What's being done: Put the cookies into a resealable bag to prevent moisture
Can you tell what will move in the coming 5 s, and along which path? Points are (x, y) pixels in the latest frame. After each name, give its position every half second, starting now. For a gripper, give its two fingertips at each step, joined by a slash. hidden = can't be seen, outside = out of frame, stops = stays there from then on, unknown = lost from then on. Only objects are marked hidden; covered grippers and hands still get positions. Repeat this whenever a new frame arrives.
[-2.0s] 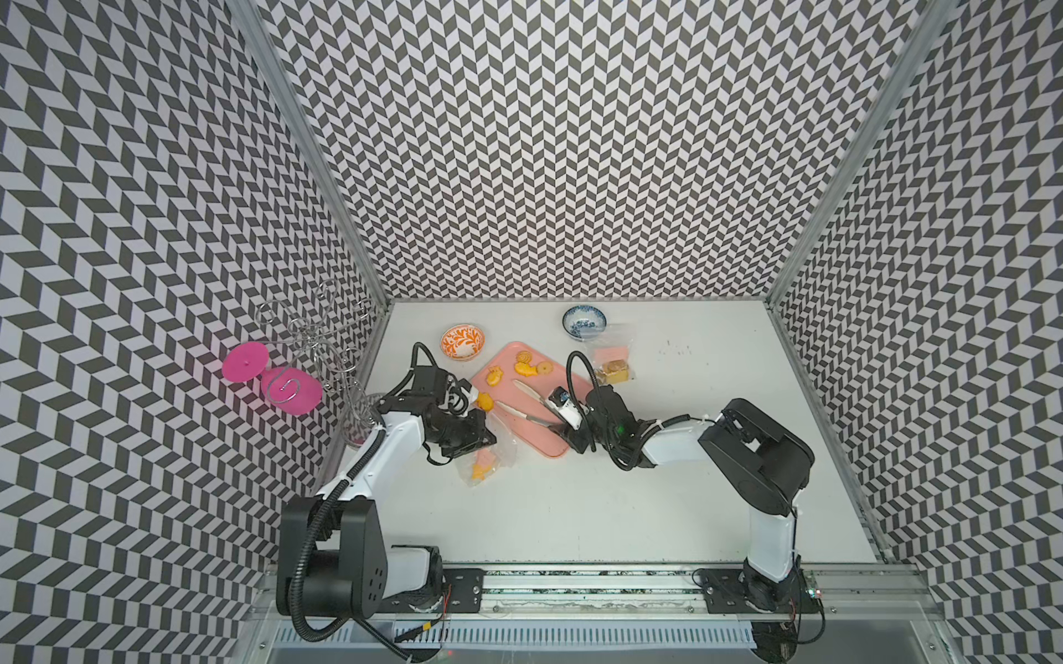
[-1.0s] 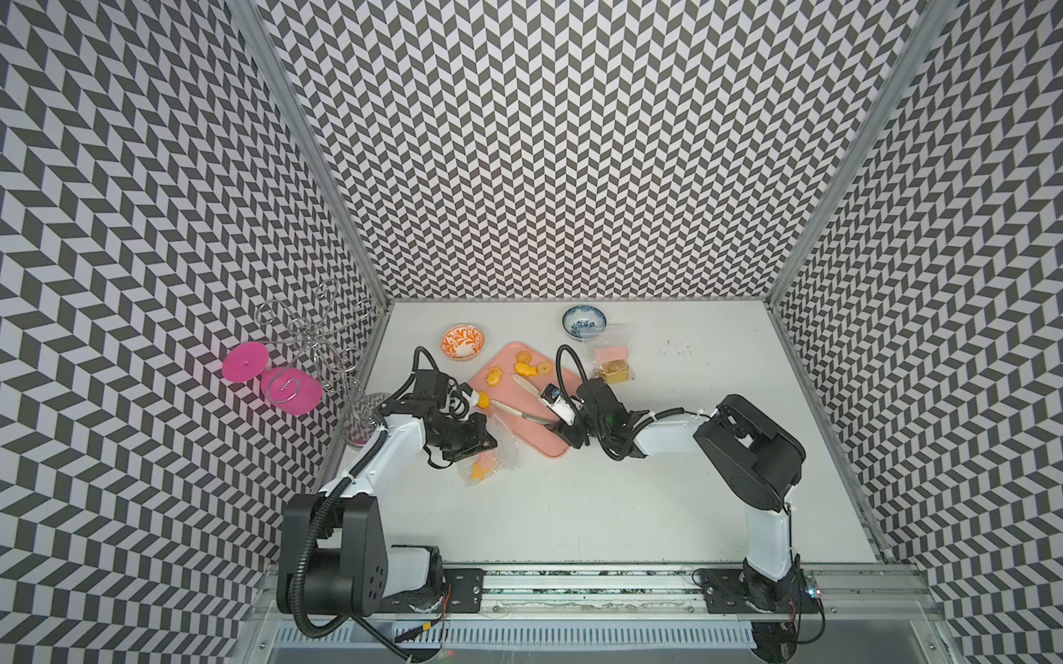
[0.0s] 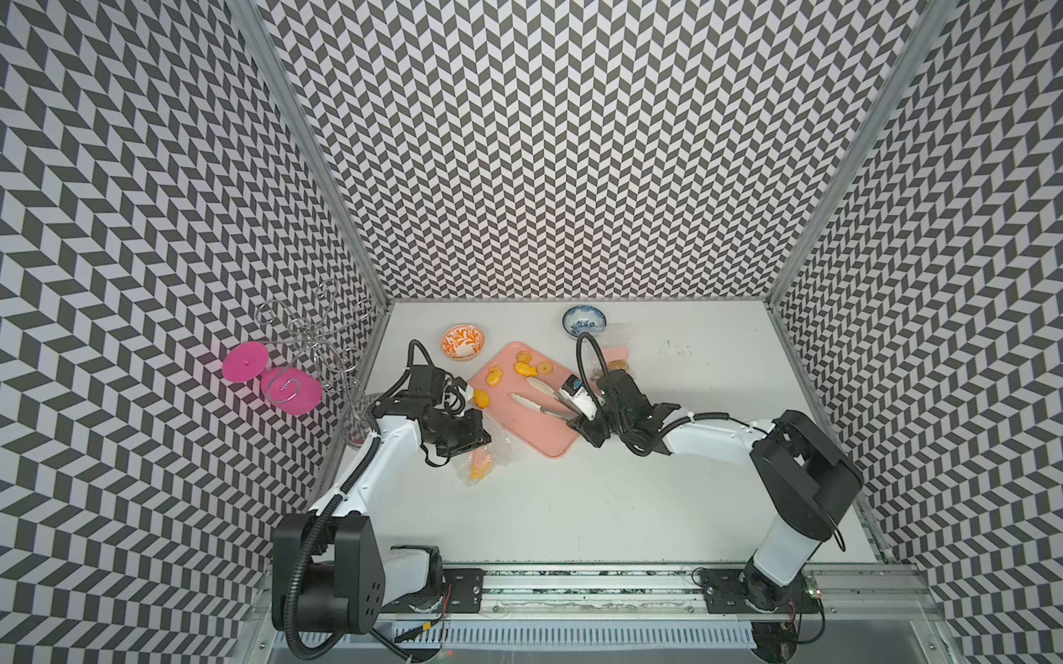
white-tipped metal tongs: (556, 408) (543, 403) (532, 403) (520, 402) (535, 404) (550, 408) (553, 415) (549, 423) stops
yellow cookie: (482, 398) (482, 398) (482, 395) (483, 391) (502, 391) (518, 393) (517, 397) (512, 408) (506, 419) (504, 426) (504, 430)
right gripper: (566, 422)/(576, 412) (553, 417)/(565, 407) (541, 416)/(552, 407) (529, 415)/(539, 407) (544, 417)/(551, 409) (562, 421)/(567, 414) (571, 430)/(576, 423) (569, 437)/(574, 431) stops

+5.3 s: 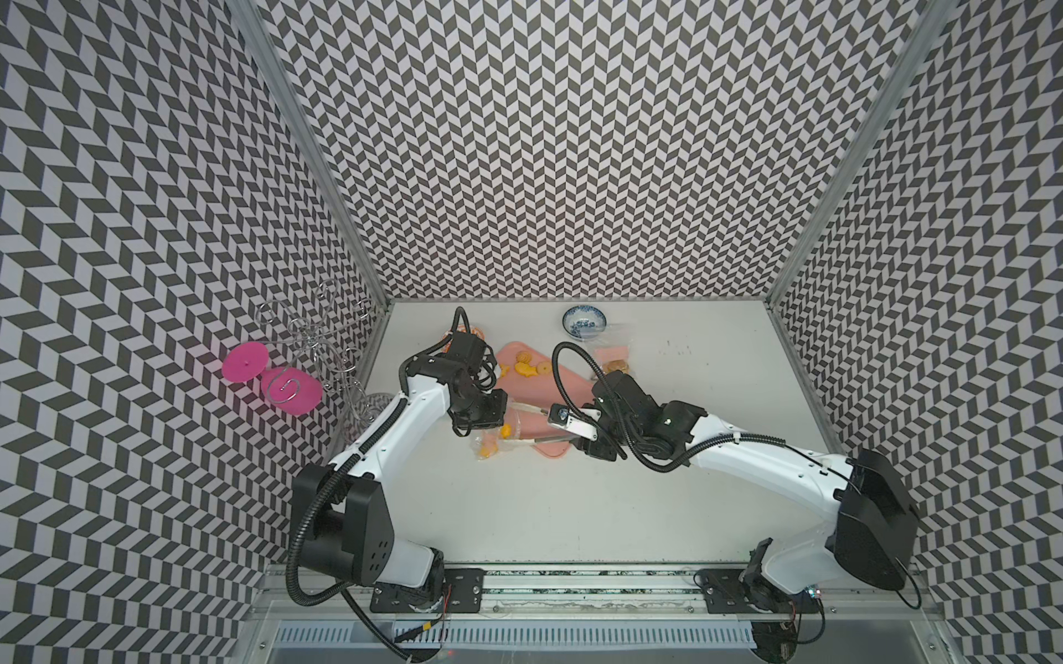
white-tipped metal tongs: (550, 428) (555, 407) (568, 379) (558, 376) (556, 376) (559, 386) (558, 404) (539, 417) (531, 419) (541, 399) (564, 380)
yellow cookie: (525, 369) (525, 369) (525, 369) (525, 368) (527, 369) (530, 378) (527, 393) (507, 406) (498, 418) (495, 427) (491, 430)
left gripper: (502, 425)/(502, 422) (490, 422)/(490, 418) (490, 422)/(490, 419) (490, 423)/(490, 420) (490, 423)/(490, 420) (491, 422)/(491, 419) (491, 420)/(491, 416) (489, 419)/(487, 415) stops
right gripper: (575, 445)/(576, 432) (579, 423)/(586, 411) (585, 395)/(592, 386) (570, 389)/(576, 382) (568, 389)/(573, 382) (575, 399)/(579, 392) (577, 419)/(581, 413) (556, 432)/(560, 427) (547, 436)/(552, 430) (557, 420)/(563, 414) (578, 398)/(586, 391)

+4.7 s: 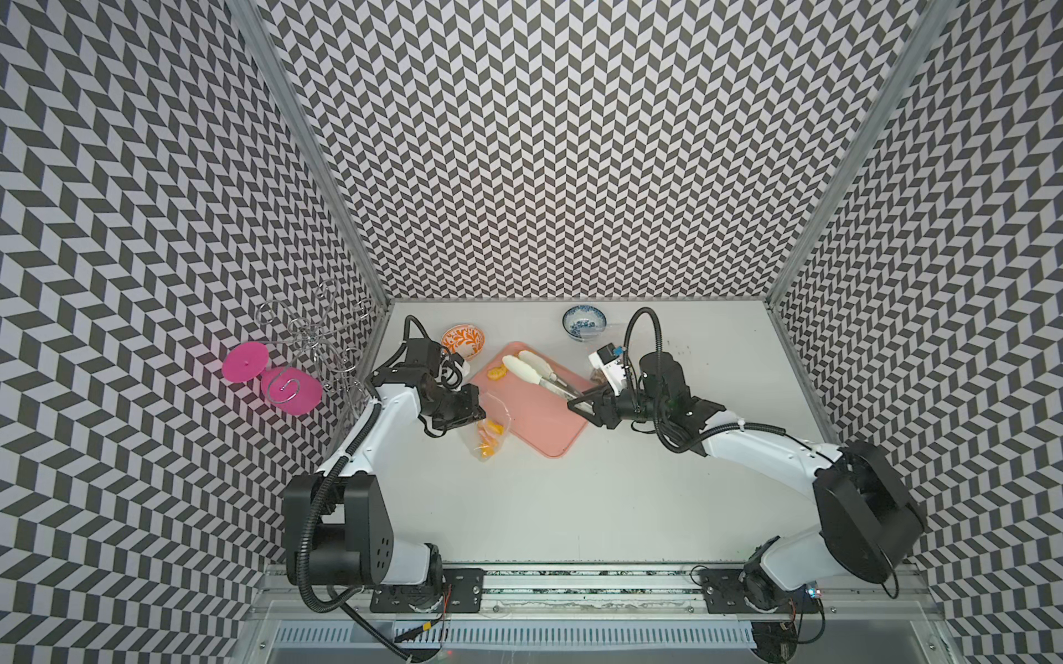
white-tipped metal tongs: (551, 382) (573, 378) (575, 380) (578, 383) (574, 386) (569, 385) (565, 382) (546, 401) (527, 420) stops
yellow cookie: (495, 428) (488, 432) (488, 432) (488, 432) (488, 432) (488, 432) (488, 432) (482, 434) stops
round yellow cookie: hidden (545, 369) (545, 369) (545, 369) (545, 369) (545, 369) (545, 370) (519, 392) (493, 413) stops
right gripper: (568, 407)/(575, 400) (585, 392)/(593, 385) (585, 393)/(593, 385) (590, 397)/(596, 388) (583, 399)/(591, 391) (576, 397)/(584, 390) (571, 393)/(578, 388) (557, 414)/(563, 409) (543, 435)/(548, 430) stops

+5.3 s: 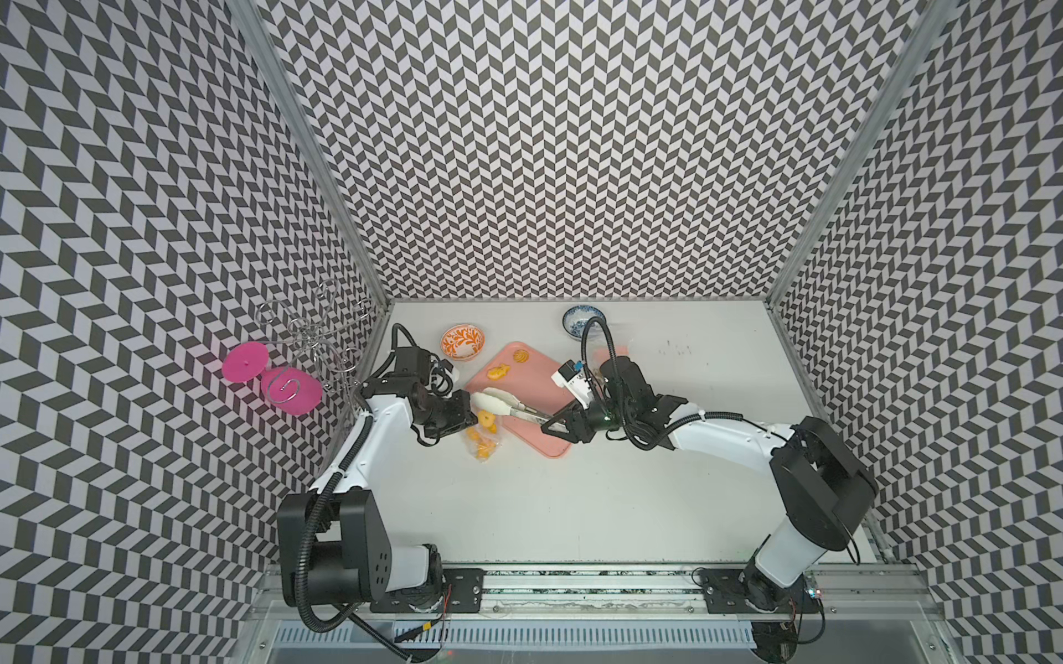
white-tipped metal tongs: (522, 412) (535, 390) (544, 373) (533, 379) (533, 382) (541, 390) (550, 405) (535, 411) (522, 416) (518, 415) (523, 405)
round yellow cookie: (487, 420) (482, 429) (478, 437) stops
yellow cookie: (497, 372) (497, 372) (497, 372) (497, 372) (501, 373) (513, 381) (522, 393) (504, 402) (489, 408) (485, 411) (486, 421)
right gripper: (541, 430)/(546, 423) (552, 407)/(558, 400) (556, 389)/(565, 382) (543, 392)/(552, 382) (544, 393)/(552, 385) (555, 400)/(561, 393) (565, 418)/(570, 412) (553, 428)/(558, 421) (542, 435)/(547, 428) (538, 435)/(543, 428) (541, 426)/(547, 420)

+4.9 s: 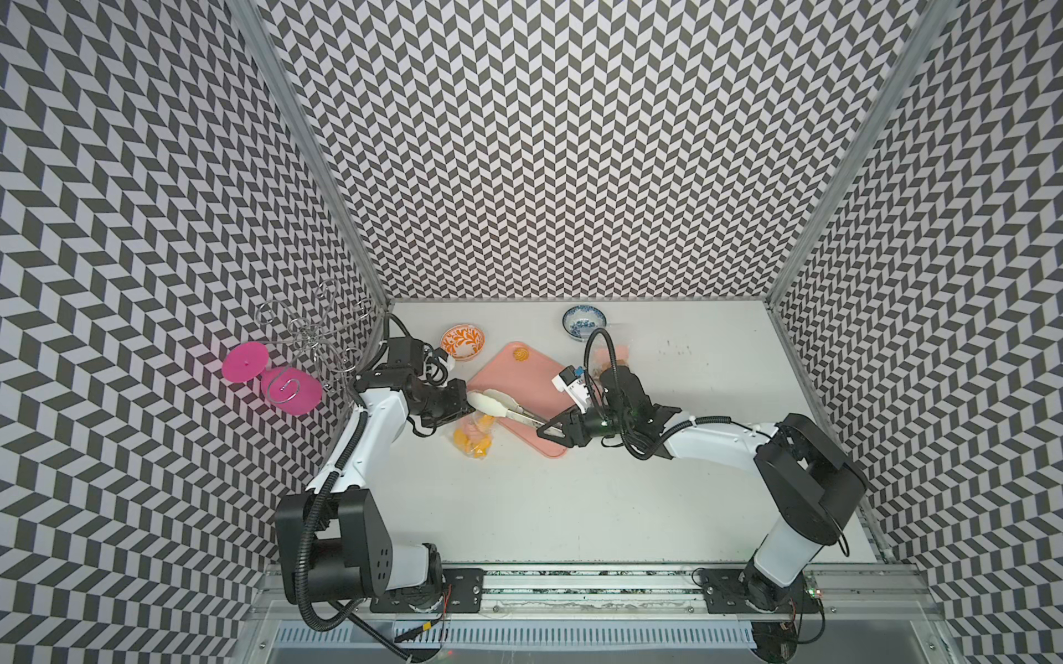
white-tipped metal tongs: (518, 413) (541, 373) (561, 369) (553, 369) (545, 370) (542, 369) (547, 377) (545, 408) (526, 426) (530, 421) (556, 424)
yellow cookie: (480, 445) (482, 442) (493, 428) stops
yellow cookie: (465, 440) (470, 438) (487, 430) stops
round yellow cookie: (475, 440) (478, 437) (492, 423) stops
round yellow cookie: (520, 354) hidden (520, 354) (520, 354) (520, 354) (519, 354) (525, 362) (517, 395) (470, 466) (430, 535) hidden
right gripper: (536, 433)/(543, 427) (558, 398)/(565, 392) (575, 387)/(583, 380) (563, 385)/(571, 378) (552, 383)/(560, 377) (549, 383)/(557, 378) (556, 393)/(562, 387) (561, 425)/(566, 419) (546, 443)/(551, 437) (547, 437)/(552, 431) (572, 441)/(578, 434)

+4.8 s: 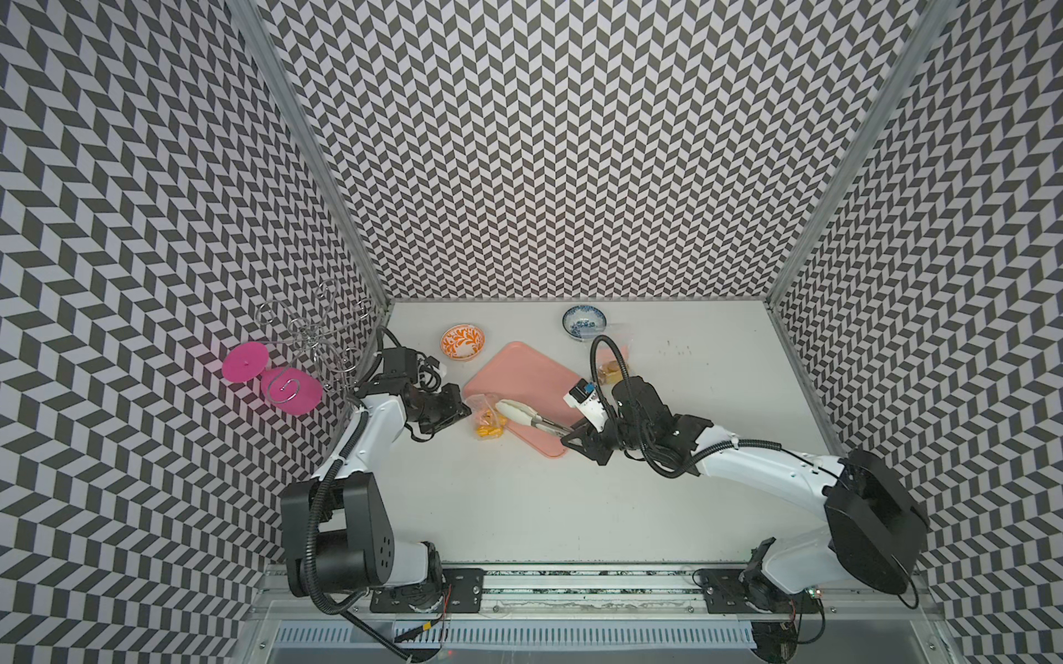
white-tipped metal tongs: (543, 423) (583, 425) (555, 413) stops
clear resealable bag: (487, 417) (488, 415) (488, 415) (490, 416) (490, 418) (490, 418) (503, 427) (540, 466) (541, 458) stops
yellow cookie: (492, 430) (492, 428) (492, 428) (493, 428) (493, 428) (493, 425) (506, 434) (545, 476) (543, 463) stops
yellow cookie: (485, 430) (485, 428) (485, 428) (486, 428) (488, 428) (488, 425) (501, 435) (535, 474) (536, 463) stops
round yellow cookie: (493, 425) (493, 423) (492, 423) (493, 423) (493, 423) (493, 420) (506, 429) (550, 474) (546, 462) stops
yellow cookie: (490, 418) (488, 415) (488, 412) (488, 412) (488, 413) (491, 412) (508, 423) (553, 470) (545, 457) stops
left gripper: (470, 412)/(468, 408) (472, 408)/(470, 405) (477, 407)/(475, 403) (478, 407)/(476, 403) (480, 407)/(478, 403) (478, 410)/(477, 406) (499, 417)/(498, 414) (528, 453)/(528, 450) (532, 450)/(531, 446) (532, 445)/(531, 442) (533, 441)/(531, 437)
right gripper: (561, 440)/(566, 433) (593, 443)/(601, 437) (563, 433)/(585, 417) (517, 426)/(533, 411) (501, 421)/(512, 411) (504, 417)/(510, 412) (515, 421)/(520, 416) (523, 435)/(527, 431) (527, 444)/(531, 440) (538, 450)/(542, 446) (548, 456)/(553, 452)

